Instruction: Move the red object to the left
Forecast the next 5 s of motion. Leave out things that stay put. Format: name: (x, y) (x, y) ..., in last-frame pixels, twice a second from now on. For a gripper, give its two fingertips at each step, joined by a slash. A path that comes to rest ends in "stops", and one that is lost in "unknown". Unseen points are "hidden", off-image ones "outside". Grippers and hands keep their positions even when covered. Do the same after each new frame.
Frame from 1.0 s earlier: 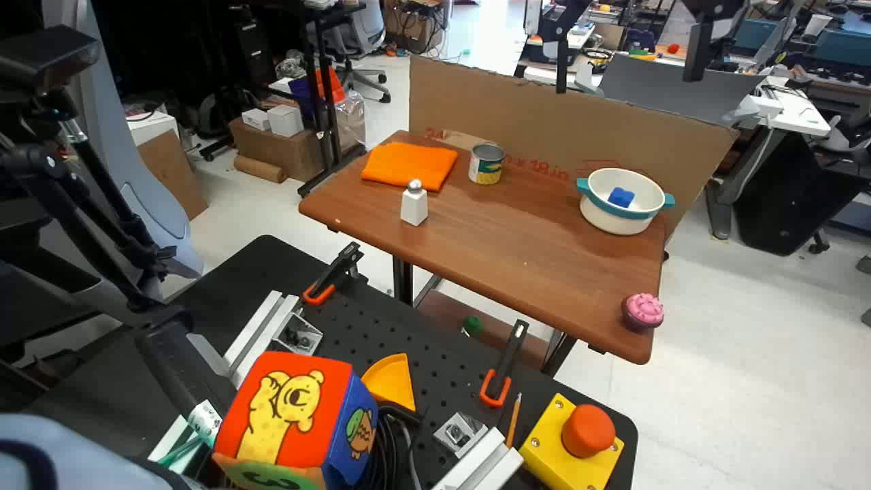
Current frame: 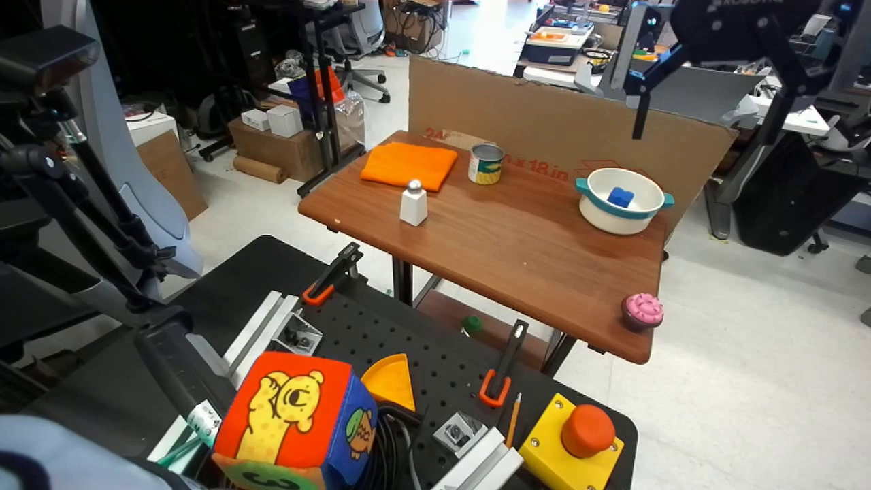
pink toy cupcake: (642, 312) (642, 312) (642, 312) (642, 312) (642, 312) (642, 312) (640, 304) (564, 240) (490, 215) (472, 209) (471, 208)
gripper: (761, 138)/(643, 135) (740, 212)/(645, 193) (718, 264)/(638, 242) (704, 298)/(630, 273) (694, 318)/(622, 295) (659, 326)/(614, 314) (654, 318)/(614, 307) (581, 252)/(546, 244) (499, 223)/(470, 218) (487, 219)/(453, 213) (500, 215)/(449, 208)

